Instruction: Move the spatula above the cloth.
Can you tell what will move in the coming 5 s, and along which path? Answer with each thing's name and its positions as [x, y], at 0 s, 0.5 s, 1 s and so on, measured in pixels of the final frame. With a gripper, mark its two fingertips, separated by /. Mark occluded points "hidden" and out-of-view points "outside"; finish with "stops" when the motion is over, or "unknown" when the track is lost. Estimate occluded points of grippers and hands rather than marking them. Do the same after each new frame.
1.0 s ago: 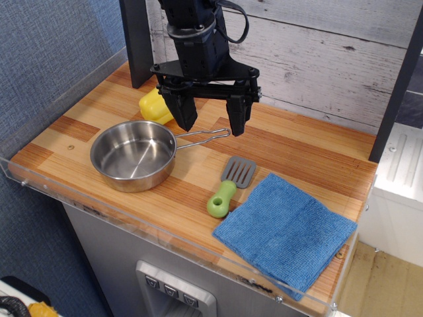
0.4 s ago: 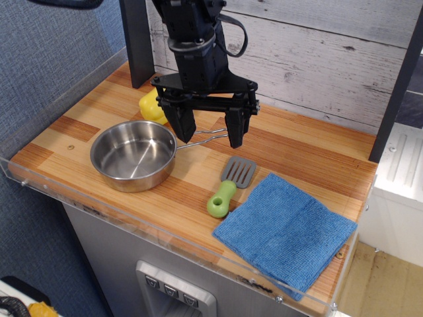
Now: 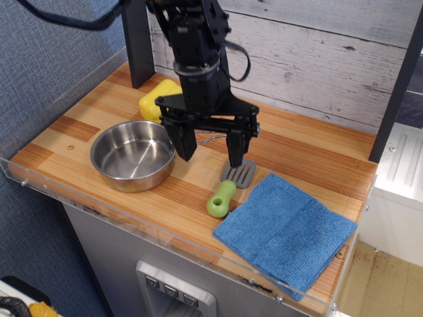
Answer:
gray spatula with green handle: [231, 186] [231, 186] [231, 186] [232, 176] [234, 165] [238, 132] [268, 102] [302, 128] [313, 156] stops
black robot gripper: [186, 160]/[236, 166] [195, 185]/[242, 194] [203, 197]/[247, 208] [211, 186]/[245, 195] [218, 176]/[243, 182] [221, 143]/[248, 149] [254, 113]/[278, 119] [289, 138]/[311, 146] [300, 163]/[323, 172] [298, 169]/[322, 177] [283, 166]/[323, 177]

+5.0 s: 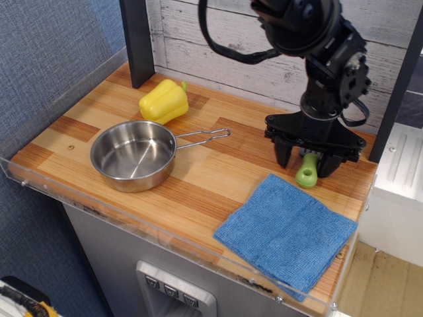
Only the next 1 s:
black robot gripper: [283, 166]/[323, 177] [282, 150]/[333, 159] [267, 123]/[321, 129]

